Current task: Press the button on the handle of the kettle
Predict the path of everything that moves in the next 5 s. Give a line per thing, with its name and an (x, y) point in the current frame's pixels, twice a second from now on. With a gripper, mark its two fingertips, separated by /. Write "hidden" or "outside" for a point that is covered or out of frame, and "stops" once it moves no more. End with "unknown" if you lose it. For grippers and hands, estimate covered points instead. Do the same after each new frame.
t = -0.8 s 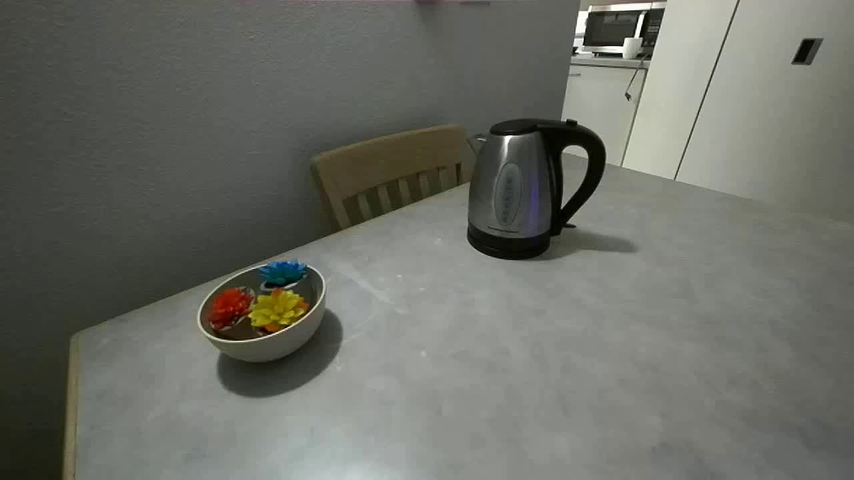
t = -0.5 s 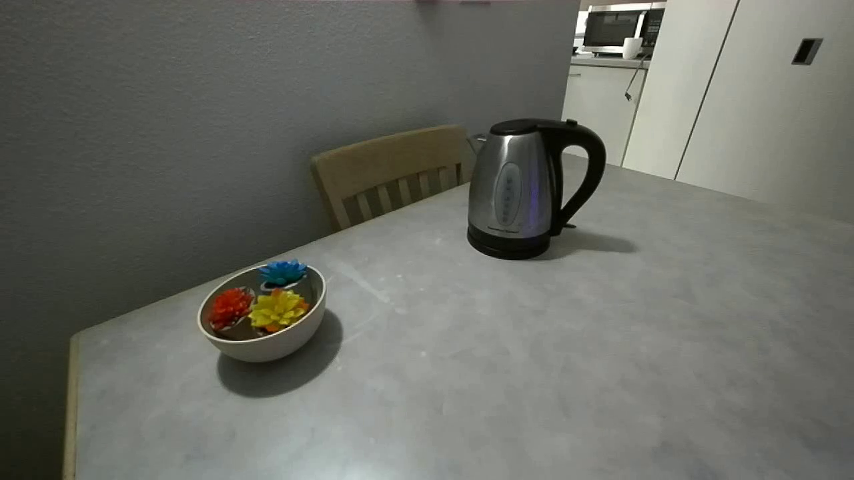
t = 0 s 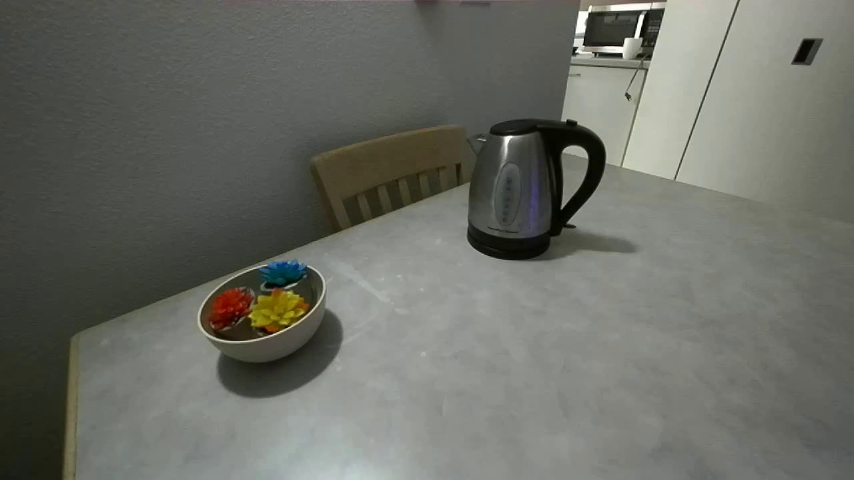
gripper: outside outside outside outside (719, 3)/(709, 9) (670, 11)/(670, 11) (655, 30)/(655, 31) (633, 67)/(633, 67) (620, 71)/(620, 71) (615, 80)/(615, 80) (589, 91)/(588, 91)

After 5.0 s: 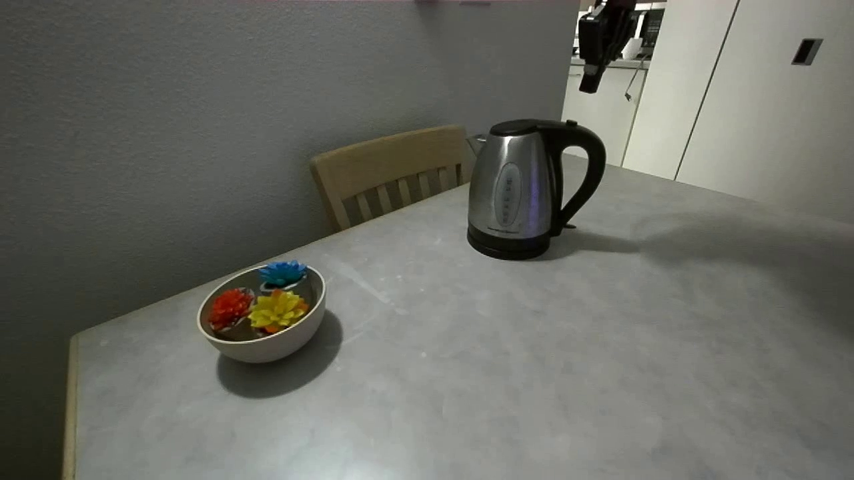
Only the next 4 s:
black kettle lid: (514, 127) (514, 127) (527, 101) stops
gripper: (589, 91)/(588, 91) (578, 102)/(578, 102) (571, 125)/(571, 125) (566, 107)/(566, 108) (572, 55)/(572, 55) (570, 43)/(570, 43) (568, 41)/(568, 41) (572, 40)/(557, 47) (567, 42)/(529, 42)

